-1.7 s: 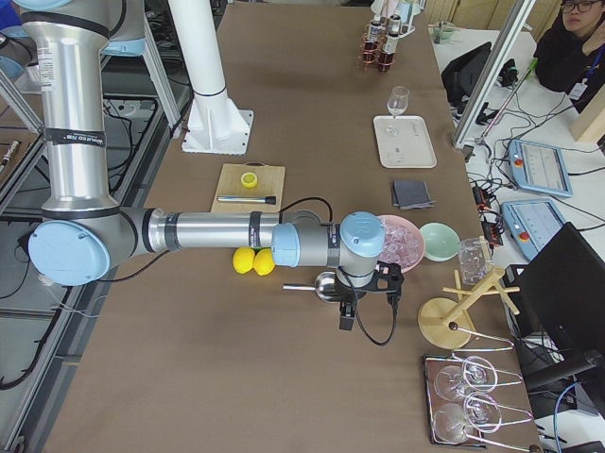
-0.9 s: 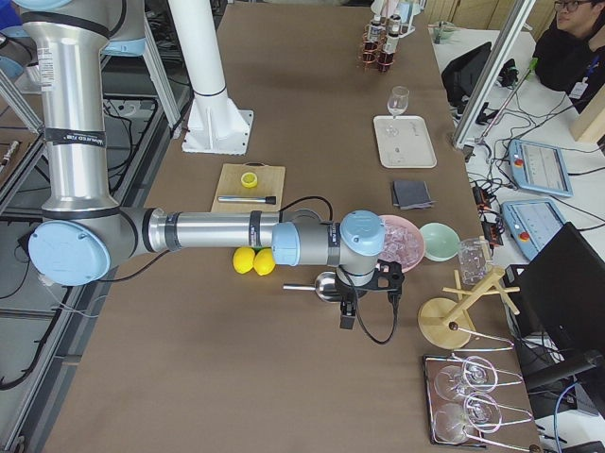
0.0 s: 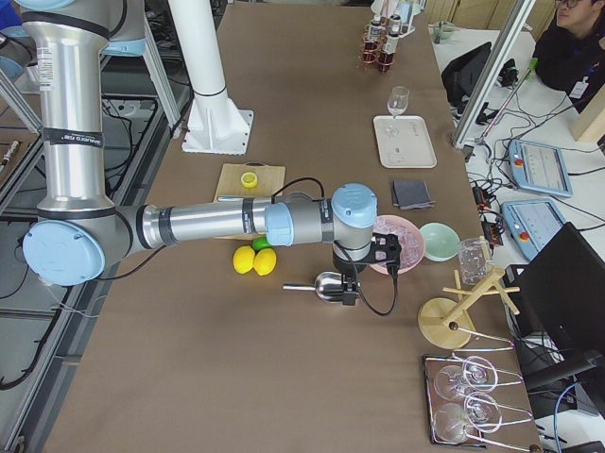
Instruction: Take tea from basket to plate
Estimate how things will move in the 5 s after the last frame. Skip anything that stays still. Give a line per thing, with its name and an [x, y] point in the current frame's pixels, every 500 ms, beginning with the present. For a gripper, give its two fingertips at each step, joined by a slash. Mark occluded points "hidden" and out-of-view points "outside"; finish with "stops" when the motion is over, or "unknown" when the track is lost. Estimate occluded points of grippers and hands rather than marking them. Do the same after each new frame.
robot's left gripper: outside outside outside outside outside outside outside/[399, 3] [383, 3]/[399, 5] [382, 2]/[395, 4] [380, 2]/[391, 4] outside/[389, 1]
robot's right gripper: [348, 270]/[348, 302] [346, 230]/[351, 261] [352, 188]/[369, 215] [353, 183]/[375, 204] [352, 161]/[375, 179] [350, 147]/[371, 165] [350, 149]/[374, 163] [355, 127]/[377, 140] [346, 118]/[368, 131] [327, 112]/[350, 122] [322, 113]/[345, 122]

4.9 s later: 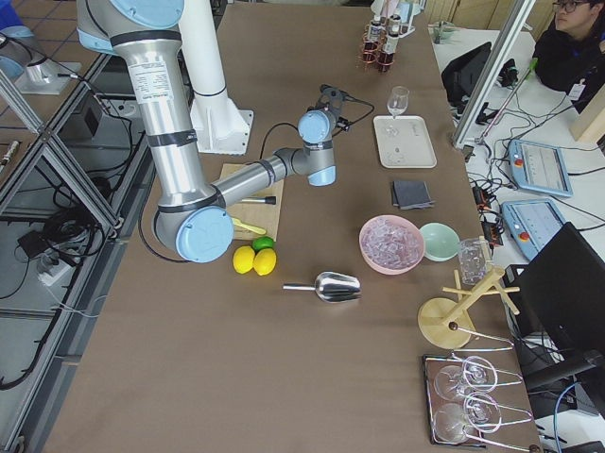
copper wire basket: [379, 45] [379, 45] [379, 45] [379, 45] [378, 45] [376, 42] [374, 45] [373, 56] [372, 67] [369, 75] [365, 83]
tea bottle with white cap: [389, 49] [389, 49] [389, 49] [389, 49] [388, 49] [384, 48] [382, 52] [383, 63] [384, 74] [382, 83] [378, 92]
tea bottle with white cap: [372, 41] [372, 41] [372, 41] [372, 41] [371, 40] [367, 37] [364, 40] [363, 51] [362, 61] [359, 70] [355, 78]
tea bottle with white cap: [390, 35] [390, 35] [390, 35] [390, 35] [390, 34] [387, 32] [385, 34] [385, 43] [384, 53] [381, 60] [378, 67]
robot's left gripper: outside/[389, 2] outside outside outside outside outside outside outside [378, 13]/[383, 13] [375, 21]/[380, 21] [371, 29]/[377, 29]
robot's right gripper: [322, 113]/[345, 122] [319, 114]/[342, 124] [316, 116]/[339, 125] [314, 117]/[337, 126] [312, 119]/[335, 129] [310, 121]/[333, 130] [309, 121]/[332, 132] [306, 124]/[329, 134] [303, 126]/[325, 136] [301, 128]/[323, 139] [300, 130]/[322, 141]

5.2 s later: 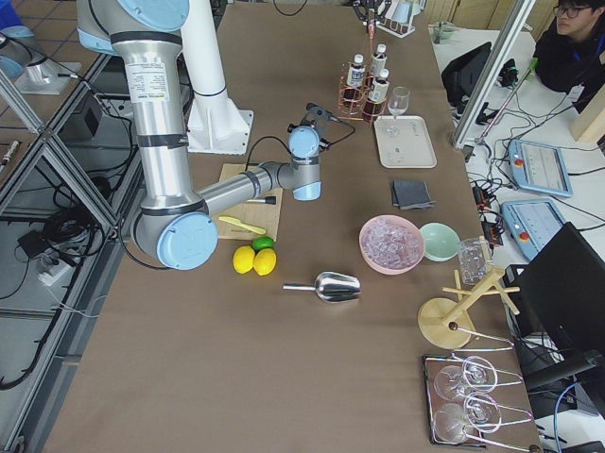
copper wire basket: [364, 86] [355, 93] [345, 100] [327, 104] [322, 112] [317, 119] stops
tea bottle with white cap: [376, 95] [368, 102] [359, 109] [340, 116] [334, 124] [328, 131] stops
tea bottle with white cap: [354, 81] [345, 88] [335, 94] [316, 97] [312, 104] [308, 112] stops
tea bottle with white cap: [376, 70] [367, 76] [357, 82] [338, 87] [335, 94] [331, 101] stops
robot's left gripper: [367, 35]/[373, 35] [359, 38]/[365, 38] [346, 49]/[352, 48] [337, 58]/[343, 57] [329, 69]/[335, 69] [326, 75]/[332, 74] [325, 75]/[331, 75] [323, 74]/[329, 74] stops
robot's right gripper: [299, 131]/[322, 142] [298, 133]/[320, 144] [298, 134]/[320, 145] [298, 140]/[321, 150] [298, 143]/[320, 153] [298, 144]/[321, 154] [300, 141]/[323, 151] [306, 126]/[329, 136] [311, 115]/[335, 125] [315, 112]/[337, 123] [316, 109]/[338, 120]

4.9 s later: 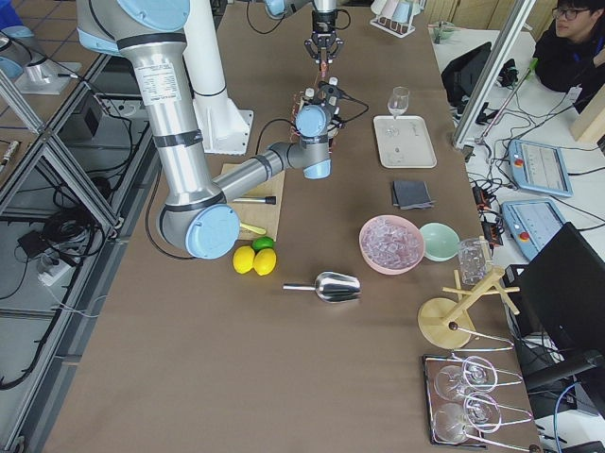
copper wire basket: [316, 119] [315, 119] [315, 119] [315, 119] [315, 119] [314, 119] [314, 119] [314, 119] [314, 119] [316, 119] [318, 97]
tea bottle with white cap: [328, 128] [329, 128] [329, 127] [330, 127] [329, 127] [329, 126] [328, 125] [328, 117] [331, 109] [337, 101] [363, 108]
tea bottle with white cap: [305, 113] [305, 113] [305, 113] [305, 113] [305, 113] [305, 113] [305, 113] [305, 113] [306, 113] [306, 113] [309, 91]
robot's left gripper: [320, 73]/[325, 73] [320, 73]/[325, 73] [319, 73]/[325, 73] [319, 72]/[325, 72] [318, 71]/[324, 71] [318, 72]/[323, 72] [317, 72]/[323, 72] [317, 73]/[323, 73] [317, 73]/[323, 73] [317, 72]/[323, 72] [325, 60]/[331, 59]
robot's right gripper: [316, 109]/[338, 120] [316, 106]/[337, 116] [320, 106]/[341, 116] [322, 106]/[343, 116] [325, 104]/[345, 114] [327, 106]/[343, 114] [330, 106]/[337, 110] [327, 101]/[335, 105] [334, 91]/[342, 96] [343, 75]/[351, 80] [358, 78]/[366, 82]

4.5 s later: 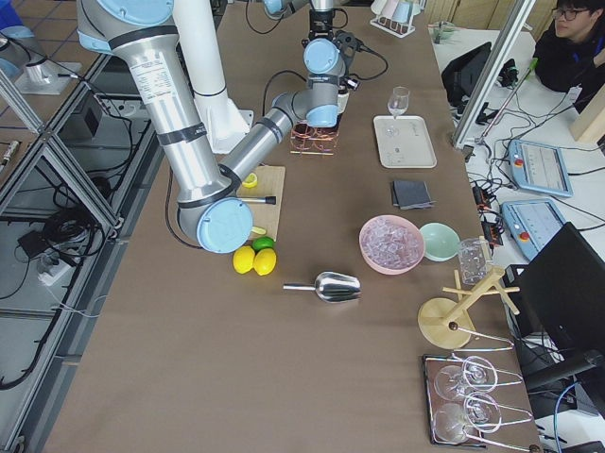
copper wire basket: [316, 119] [318, 95] [320, 71] [327, 51] [343, 41] [359, 31] [372, 29] [382, 31] [383, 29] [384, 30] [388, 32]
tea bottle with white cap: [337, 100] [366, 109] [394, 118] [412, 125] [410, 128] [407, 132] stops
tea bottle with white cap: [306, 113] [309, 89] [312, 65] [319, 46] [336, 35] [353, 25] [366, 23] [375, 25] [375, 24] [377, 25] [381, 28]
tea bottle with white cap: hidden hidden hidden [342, 39] [357, 30] [373, 20] [385, 19] [395, 21] [394, 21] [395, 21] [400, 23]
robot's left gripper: [318, 71]/[323, 71] [325, 58]/[331, 57] [319, 30]/[324, 30] outside outside outside outside outside outside outside outside
robot's right gripper: [344, 74]/[352, 79] [360, 80]/[369, 84] [391, 91]/[400, 94] [416, 99]/[424, 102] [414, 105]/[421, 108] [408, 109]/[416, 113] [407, 110]/[415, 114] [404, 105]/[419, 115] [399, 106]/[417, 118] [379, 119]/[398, 131] [352, 166]/[373, 178]

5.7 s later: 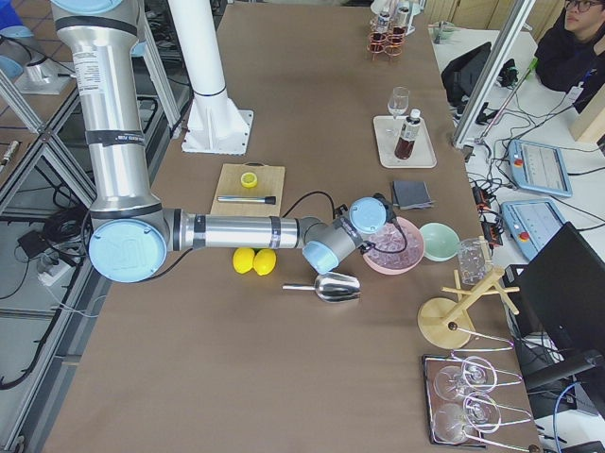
robot's left gripper: outside outside outside outside outside outside/[334, 2] outside/[328, 4] [337, 5]/[331, 10] outside/[337, 7] outside/[332, 5] outside/[332, 6]
robot's right gripper: [342, 222]/[357, 245] [335, 266]/[340, 297] [327, 296]/[323, 328] [340, 300]/[332, 331] [341, 300]/[334, 331] [346, 290]/[338, 321] [341, 305]/[333, 338] stops

